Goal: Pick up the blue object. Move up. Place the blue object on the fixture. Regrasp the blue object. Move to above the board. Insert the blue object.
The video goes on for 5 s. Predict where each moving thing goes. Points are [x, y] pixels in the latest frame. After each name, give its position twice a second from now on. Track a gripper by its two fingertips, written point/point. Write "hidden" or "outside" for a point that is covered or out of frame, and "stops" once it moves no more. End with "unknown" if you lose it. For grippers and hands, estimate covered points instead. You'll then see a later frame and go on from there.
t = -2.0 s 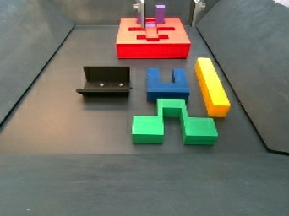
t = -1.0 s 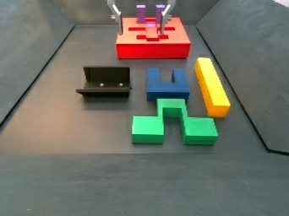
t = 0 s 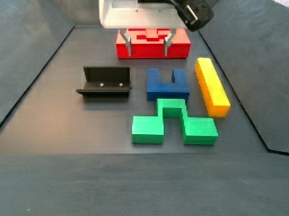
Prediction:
gripper: [130, 54]/[162, 54] [134, 60]/[165, 59] [136, 64]/[167, 63] [142, 69]/[172, 66] [145, 71]/[174, 70] [142, 70]/[171, 69] [137, 69]/[167, 70] [139, 73]/[168, 73] [142, 76]/[171, 75] stops

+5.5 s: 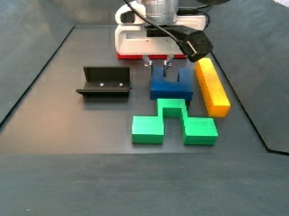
blue U-shaped block: [172, 84] [170, 84] [170, 83] [172, 79] [170, 68] [154, 64] [134, 59] [127, 56] [122, 51] [112, 52] [107, 54]
gripper: [150, 74]/[163, 75] [149, 73]/[162, 74] [148, 72]/[162, 73] [151, 73]/[164, 73] [150, 59]/[164, 59] [130, 51]/[145, 53] [111, 42]/[127, 45] [107, 40]/[123, 43] [101, 34]/[117, 34] [85, 34]/[102, 37] [81, 36]/[98, 38]

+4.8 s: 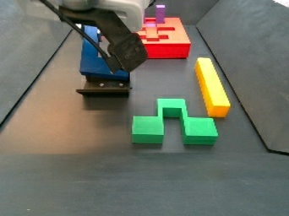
blue U-shaped block: [106, 54] [107, 54] [105, 55] [104, 58] [104, 67] [103, 71] stops
gripper: [82, 35]/[99, 38] [81, 38]/[97, 39] [83, 37]/[99, 37] [79, 44]/[94, 44] [80, 54]/[95, 53] [71, 54]/[104, 54] [62, 36]/[98, 37] [67, 34]/[100, 33] [73, 28]/[103, 24] [75, 17]/[103, 14] [66, 5]/[93, 10]

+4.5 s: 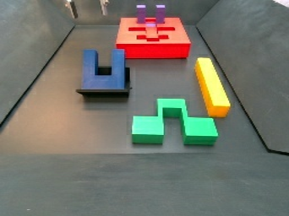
gripper: [75, 17]/[103, 14] [66, 5]/[93, 10] [54, 2]/[82, 14] [52, 8]/[82, 14] [57, 9]/[87, 16] [56, 6]/[89, 11] [59, 17]/[94, 20] [61, 39]/[94, 39] [65, 55]/[97, 53] [70, 58]/[100, 56] [72, 59]/[102, 57]

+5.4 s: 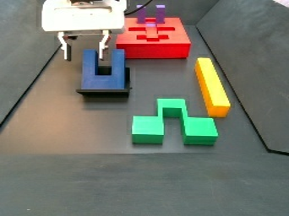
blue U-shaped block: [103, 71] [103, 71] [103, 71] [100, 70] [101, 70] [100, 69] [92, 38] [84, 1] hidden hidden hidden
gripper: [68, 59]/[100, 59] [70, 61]/[102, 61] [71, 62]/[102, 61] [79, 61]/[94, 61] [79, 61]/[94, 61] [78, 59]/[93, 59] [68, 23]/[85, 22] outside outside outside outside

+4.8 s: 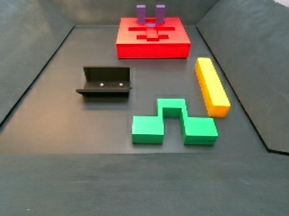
blue U-shaped block: hidden hidden hidden [141, 0] [139, 8] [138, 14] [139, 15] [147, 15] [153, 16] [154, 18] [154, 19]
gripper: outside outside outside outside outside [114, 3]/[127, 4] [119, 5]/[131, 6] [127, 5]/[140, 6] [137, 6]/[150, 8] [136, 7]/[148, 8] [134, 9]/[146, 10]

